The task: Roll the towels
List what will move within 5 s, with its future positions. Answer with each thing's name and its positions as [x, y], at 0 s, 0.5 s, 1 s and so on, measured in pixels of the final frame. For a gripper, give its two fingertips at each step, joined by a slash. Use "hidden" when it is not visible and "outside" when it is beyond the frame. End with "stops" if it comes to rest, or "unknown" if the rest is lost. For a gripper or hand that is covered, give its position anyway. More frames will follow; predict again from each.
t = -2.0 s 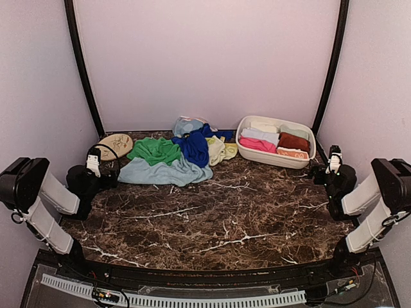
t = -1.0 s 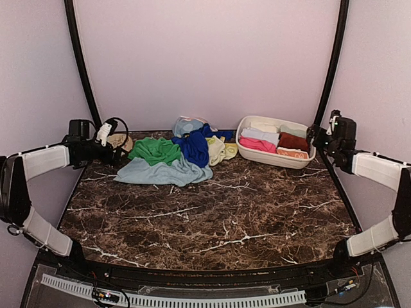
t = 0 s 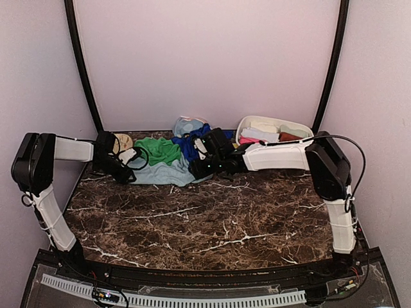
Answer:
light blue towel: [166, 171] [162, 173] [158, 176] [159, 180] [160, 185] [161, 187] [161, 187] [161, 187] [161, 187] [159, 187] [157, 186]
robot's left gripper: [130, 174]/[135, 180] [129, 169]/[129, 169] [123, 163]/[123, 163] [122, 194]/[127, 204] [110, 201]/[115, 209] [110, 208]/[113, 213] [110, 208]/[112, 212] [105, 208]/[110, 216] [109, 214]/[109, 215] [107, 170]/[107, 171] [97, 135]/[97, 135]
robot's right gripper: [189, 170]/[202, 165] [196, 182]/[196, 182] [215, 177]/[215, 177] [210, 180]/[211, 180] [206, 178]/[207, 177] [205, 180]/[205, 180] [204, 180]/[204, 180] [203, 180]/[204, 180] [204, 180]/[204, 180] [205, 178]/[205, 178] [200, 168]/[205, 165]

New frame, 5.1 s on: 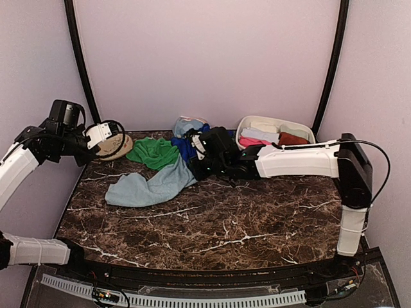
light blue towel: [156, 185] [157, 186] [166, 195] [178, 208] [178, 209] [179, 208] [180, 208] [180, 208] [180, 208] [180, 208] [173, 205]
dark blue towel: [196, 145] [197, 145] [201, 159] [207, 180] [207, 182] [208, 176] [210, 169] [210, 169] [209, 169] stops
pale yellow towel: hidden [220, 150] [224, 156] [229, 164] stops
robot's left gripper: [96, 143]/[99, 150] [105, 182]/[112, 190] [114, 198]/[116, 201] [112, 192]/[116, 197] [124, 192]/[128, 199] [122, 203]/[122, 203] [113, 201]/[115, 206] [124, 184]/[128, 189] [129, 191]/[132, 195] [129, 191]/[129, 191] [123, 183]/[123, 183]
robot's right gripper: [188, 166]/[197, 161] [189, 178]/[191, 177] [212, 186]/[212, 186] [210, 235]/[223, 228] [210, 199]/[219, 196] [218, 152]/[218, 152] [221, 134]/[229, 133] [209, 147]/[222, 142] [215, 178]/[226, 175] [205, 188]/[214, 184] [193, 207]/[194, 206]

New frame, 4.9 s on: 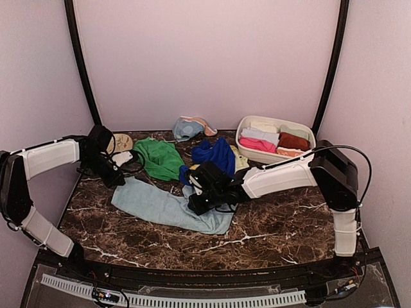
light blue towel: [174, 206] [173, 191] [185, 162] [194, 179] [189, 228] [188, 228] [187, 228] [187, 227] [187, 227] [186, 226] [182, 221]
robot's left gripper: [124, 183]/[124, 183] [116, 159]/[116, 159] [112, 131]/[113, 131] [125, 147]/[125, 147] [116, 190]/[119, 202] [126, 187]/[131, 198] [130, 191]/[135, 200] [129, 181]/[134, 190] [132, 184]/[137, 190] [140, 190]/[141, 190] [133, 163]/[133, 163]
robot's right gripper: [190, 207]/[195, 204] [201, 178]/[201, 178] [237, 143]/[237, 143] [246, 171]/[247, 171] [227, 253]/[245, 240] [255, 204]/[273, 201] [249, 209]/[264, 205] [243, 212]/[252, 209] [241, 210]/[249, 207] [238, 210]/[246, 207] [224, 207]/[235, 201]

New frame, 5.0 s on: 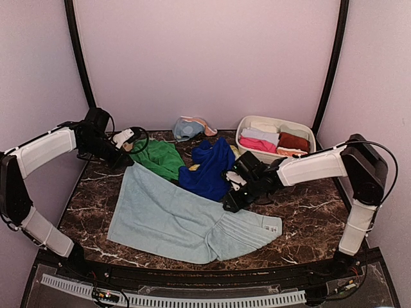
light blue towel: [182, 220] [183, 218] [177, 205] [177, 205] [177, 205] [179, 194] [188, 161] [187, 176] [194, 188] [200, 200] [200, 210]
robot's left gripper: [133, 163]/[133, 164] [130, 168]/[131, 168] [123, 153]/[123, 153] [122, 155]/[122, 155] [122, 158]/[123, 159] [118, 149]/[118, 149] [94, 116]/[95, 116] [82, 121]/[82, 121] [84, 152]/[84, 153] [101, 163]/[102, 163] [110, 176]/[110, 176]
robot's right gripper: [224, 209]/[234, 203] [230, 199]/[230, 199] [236, 196]/[251, 190] [262, 198]/[275, 196] [262, 202]/[270, 201] [261, 175]/[261, 175] [291, 154]/[291, 154] [310, 151]/[311, 151] [312, 156]/[312, 156] [294, 162]/[295, 162] [280, 177]/[280, 177]

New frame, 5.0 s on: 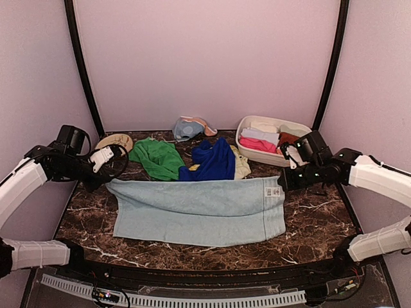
light blue towel: [200, 210] [185, 223] [170, 209] [168, 195] [171, 185] [192, 200] [192, 218] [194, 209] [195, 204] [196, 208] [196, 216]
dark blue towel: [209, 171] [209, 172] [205, 163] [206, 156] [207, 150] stops
robot's left gripper: [110, 178]/[110, 179] [104, 191]/[104, 191] [109, 180]/[109, 181] [111, 163]/[111, 163] [98, 138]/[99, 138] [88, 152]/[89, 153] [109, 176]/[110, 177] [118, 169]/[118, 170] [118, 168]/[118, 169] [118, 174]/[119, 174] [116, 189]/[116, 190]
robot's right gripper: [278, 182]/[279, 181] [226, 204]/[227, 204] [207, 180]/[207, 180] [202, 161]/[202, 161] [239, 163]/[239, 163] [289, 171]/[289, 171] [280, 186]/[281, 186] [265, 173]/[266, 173] [265, 163]/[265, 163] [271, 176]/[272, 176] [275, 187]/[275, 187]

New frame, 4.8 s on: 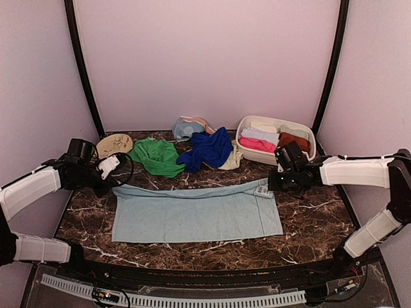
light blue towel: [196, 214] [196, 219] [196, 216] [195, 207] [197, 200] [197, 198] [196, 201] [195, 205] stops
robot's left gripper: [116, 183]/[116, 183] [120, 202]/[120, 203] [121, 214]/[121, 214] [125, 194]/[125, 194] [122, 176]/[122, 176] [117, 165]/[117, 165] [118, 172]/[118, 172] [116, 178]/[116, 178] [119, 183]/[119, 183] stops
robot's right gripper: [272, 183]/[272, 183] [275, 204]/[275, 204] [273, 210]/[273, 210] [270, 200]/[271, 200] [266, 175]/[266, 175] [271, 158]/[271, 158] [278, 180]/[278, 180] [274, 191]/[282, 191] [266, 205]/[278, 204] [268, 220]/[280, 223] [265, 219]/[273, 221]

